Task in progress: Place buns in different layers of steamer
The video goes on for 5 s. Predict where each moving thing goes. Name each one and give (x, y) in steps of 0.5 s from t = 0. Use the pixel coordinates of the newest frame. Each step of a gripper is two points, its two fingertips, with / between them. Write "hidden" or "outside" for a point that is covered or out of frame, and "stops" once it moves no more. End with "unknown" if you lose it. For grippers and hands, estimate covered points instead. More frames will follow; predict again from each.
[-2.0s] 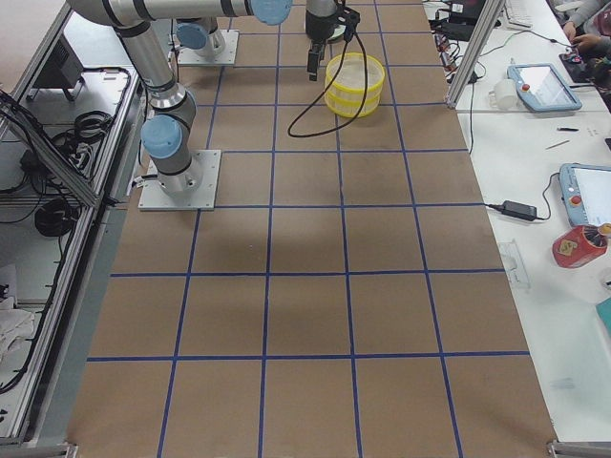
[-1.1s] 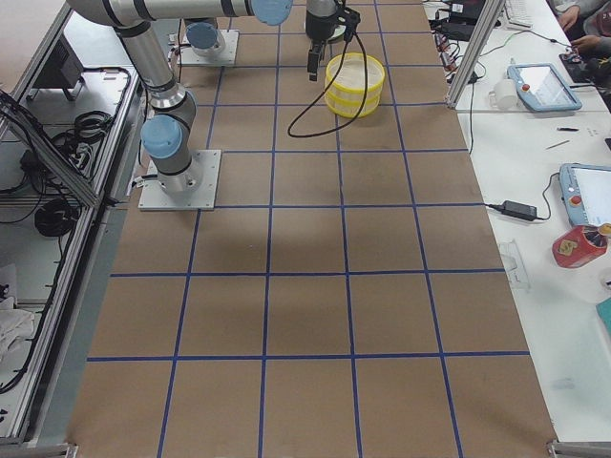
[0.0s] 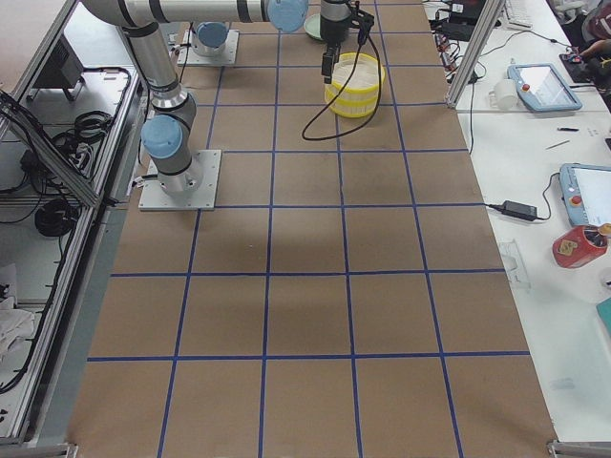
yellow steamer layer: (355, 77) (355, 77) (355, 77) (355, 77) (355, 77) (355, 77) (352, 75) (348, 67) (344, 62) (343, 67) (342, 70)
robot's left gripper: (330, 10)/(325, 18) (331, 21)/(326, 29) (328, 23)/(323, 30) (327, 25)/(322, 31) (326, 26)/(325, 28) (334, 17)/(333, 18) (337, 13)/(337, 14) (340, 14)/(340, 15) (341, 20)/(341, 21) (346, 38)/(347, 39) (354, 65)/(355, 65)
robot's right gripper: (335, 64)/(328, 84) (347, 65)/(339, 84) (354, 62)/(347, 79) (355, 72)/(351, 88) (353, 85)/(352, 100) (352, 92)/(352, 104) (352, 96)/(352, 99) (348, 89)/(348, 91) (345, 82)/(345, 83) (342, 87)/(342, 88) (340, 92)/(340, 94)

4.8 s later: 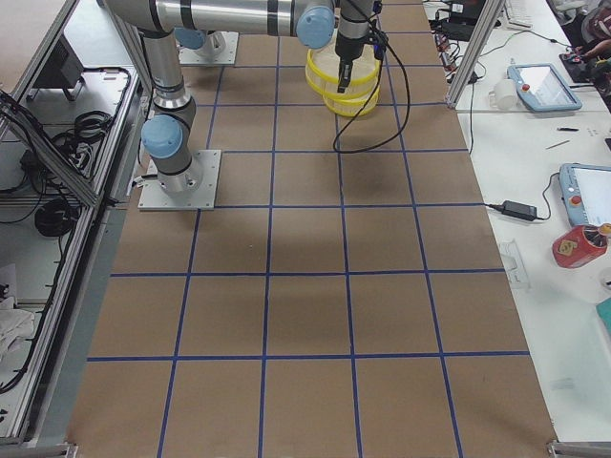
yellow steamer layer: (343, 70) (342, 70) (342, 70) (342, 70) (344, 69) (349, 68) (354, 68) (357, 69) (353, 73) stops
robot's left gripper: (352, 57)/(353, 57) (354, 75)/(354, 76) (352, 71)/(355, 76) (352, 61)/(357, 68) (348, 38)/(351, 49) (341, 11)/(342, 21) outside/(331, 9) outside/(322, 8) (331, 5)/(327, 14) (335, 13)/(331, 22) (335, 18)/(331, 27)
robot's right gripper: (340, 91)/(340, 93) (339, 92)/(339, 94) (339, 93)/(339, 94) (339, 92)/(339, 94) (341, 92)/(341, 93) (354, 87)/(353, 89) (357, 86)/(356, 88) (354, 90)/(354, 91) (351, 93)/(351, 95) stops

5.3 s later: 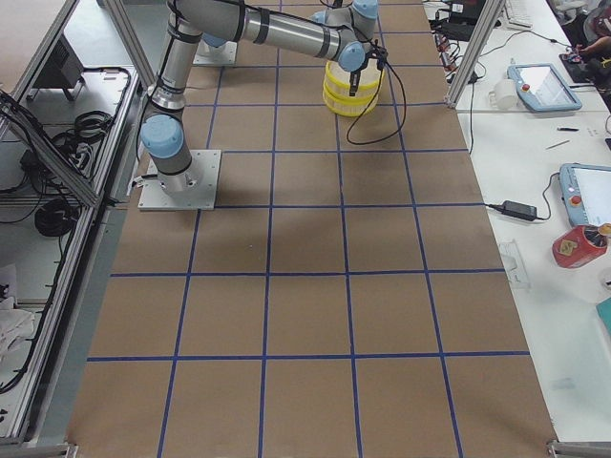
robot's left gripper: (335, 20)/(331, 28) (334, 23)/(332, 28) (337, 18)/(337, 19) (340, 11)/(340, 12) (343, 9)/(343, 11) (349, 19)/(350, 20) (353, 40)/(354, 41) (355, 61)/(356, 62) (353, 61)/(358, 64) (353, 56)/(360, 60) (353, 49)/(360, 54)
robot's right gripper: (352, 96)/(352, 97) (352, 96)/(352, 97) (351, 95)/(351, 99) (353, 86)/(352, 98) (359, 70)/(355, 87) (337, 63)/(332, 82) (327, 65)/(322, 84) stops

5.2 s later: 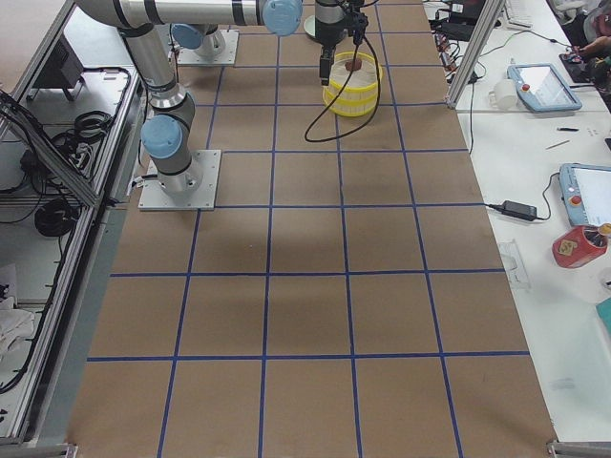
robot's left gripper: (350, 39)/(358, 46) (342, 16)/(347, 27) outside/(342, 11) outside/(334, 3) outside/(333, 0) outside/(330, 4) stops

